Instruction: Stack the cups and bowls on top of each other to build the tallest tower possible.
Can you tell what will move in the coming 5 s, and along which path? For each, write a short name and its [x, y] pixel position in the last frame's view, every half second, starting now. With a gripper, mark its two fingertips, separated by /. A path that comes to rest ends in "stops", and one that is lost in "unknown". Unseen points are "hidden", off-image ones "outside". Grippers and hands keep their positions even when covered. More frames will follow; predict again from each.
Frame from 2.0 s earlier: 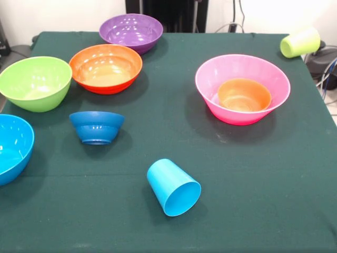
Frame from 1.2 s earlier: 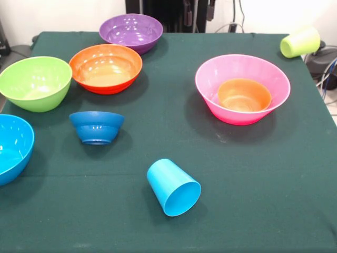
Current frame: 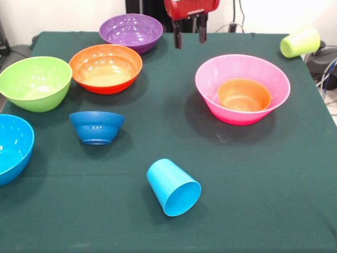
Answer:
gripper: [202, 43]/[185, 47] [201, 54]/[183, 59] [190, 51]/[172, 56] [175, 41]/[155, 46] [159, 44]/[139, 48] [151, 47]/[132, 51] [150, 48]/[131, 51] [154, 52]/[136, 57] [155, 55]/[137, 60] [161, 58]/[144, 63] [163, 64]/[147, 69]

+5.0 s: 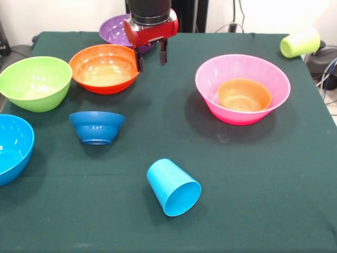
gripper: [163, 64]/[147, 69] [160, 64]/[144, 69] [158, 66]/[140, 71] [153, 71]/[136, 76] [144, 72]/[126, 77] [137, 67]/[119, 71] [140, 63]/[122, 65] [132, 59]/[114, 59] [133, 59]/[115, 59] [144, 59]/[125, 60] [152, 61]/[134, 62]

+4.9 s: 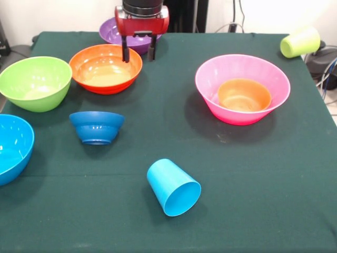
gripper: [150, 61]/[132, 61] [159, 63]/[142, 64] [166, 64]/[149, 66] [163, 64]/[145, 65] [160, 63]/[143, 65] [159, 66]/[142, 68] [159, 69]/[143, 70] [157, 70]/[141, 71] [155, 71]/[139, 73] [153, 72]/[136, 73] [144, 69]/[128, 70]

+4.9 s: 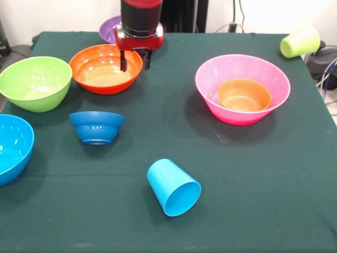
wide orange bowl: [106, 69] [105, 69] [104, 69] [103, 69] [100, 69] [98, 69] [99, 72] [111, 66] [131, 52] [150, 39] [170, 25]
green bowl: [35, 83] [35, 83] [34, 84] [33, 84] [30, 84] [28, 85] stops
gripper: [147, 70]/[130, 71] [144, 69]/[127, 70] [145, 70]/[129, 71] [141, 70]/[135, 71] [137, 70]/[136, 70] [135, 69]/[135, 70] [132, 61]/[132, 61] [141, 53]/[141, 53] [165, 36]/[165, 36] [184, 26]/[184, 26] [206, 7]/[206, 7]

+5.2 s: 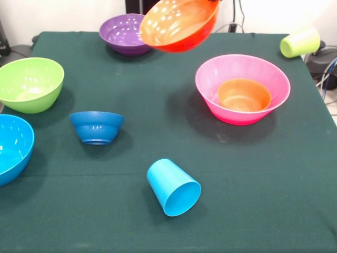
wide orange bowl: [180, 20] [207, 10] [237, 1] [252, 1] [259, 5] [272, 11] [275, 13] [272, 14] [273, 14] [272, 12] [269, 5]

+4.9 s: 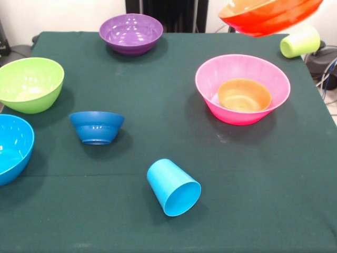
wide orange bowl: [272, 4] [260, 8] [245, 21] [226, 44] [234, 50] [249, 49] [248, 59] [239, 72] [239, 71] [245, 67] [244, 77]
gripper: outside outside outside [269, 27]/[269, 27] [274, 35]/[274, 35] [292, 32]/[292, 32] [286, 44]/[286, 44] [277, 56]/[277, 56] [276, 56]/[276, 56] [282, 52]/[282, 52] [285, 51]/[274, 51]

